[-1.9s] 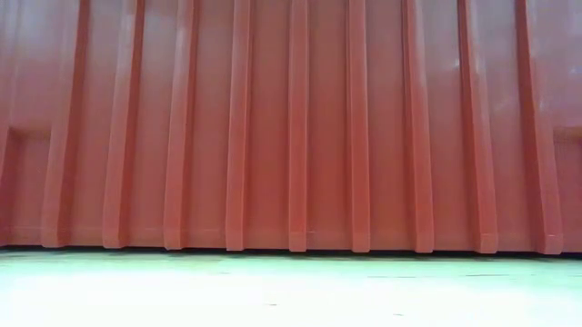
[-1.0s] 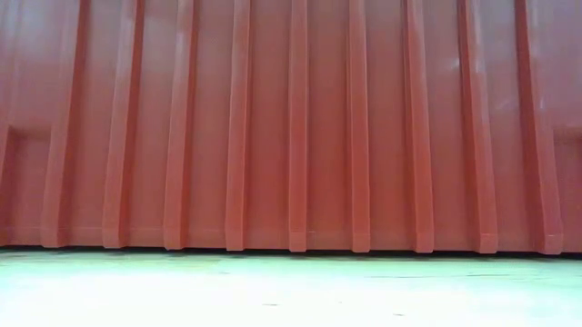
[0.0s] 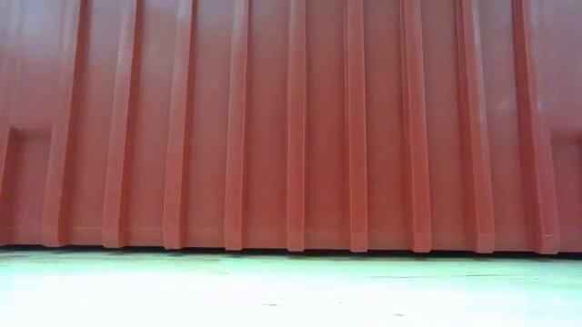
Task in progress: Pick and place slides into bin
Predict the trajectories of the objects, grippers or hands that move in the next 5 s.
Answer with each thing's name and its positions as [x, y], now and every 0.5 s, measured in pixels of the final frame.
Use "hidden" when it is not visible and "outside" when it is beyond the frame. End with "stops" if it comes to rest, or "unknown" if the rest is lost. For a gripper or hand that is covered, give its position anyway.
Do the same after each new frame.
red ribbed plastic bin: [295, 124] [295, 124] [295, 124] [295, 124] [295, 124] [295, 124] [295, 124] [302, 130] [312, 138] [302, 159] [291, 162]

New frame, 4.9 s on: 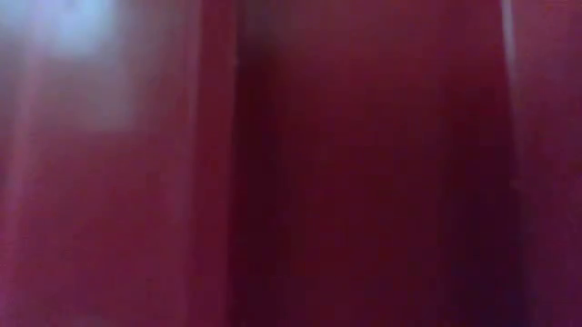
red ribbed plastic bin: [291, 162] [291, 162] [287, 154] [283, 144] [279, 138] [278, 139] [282, 143] stops

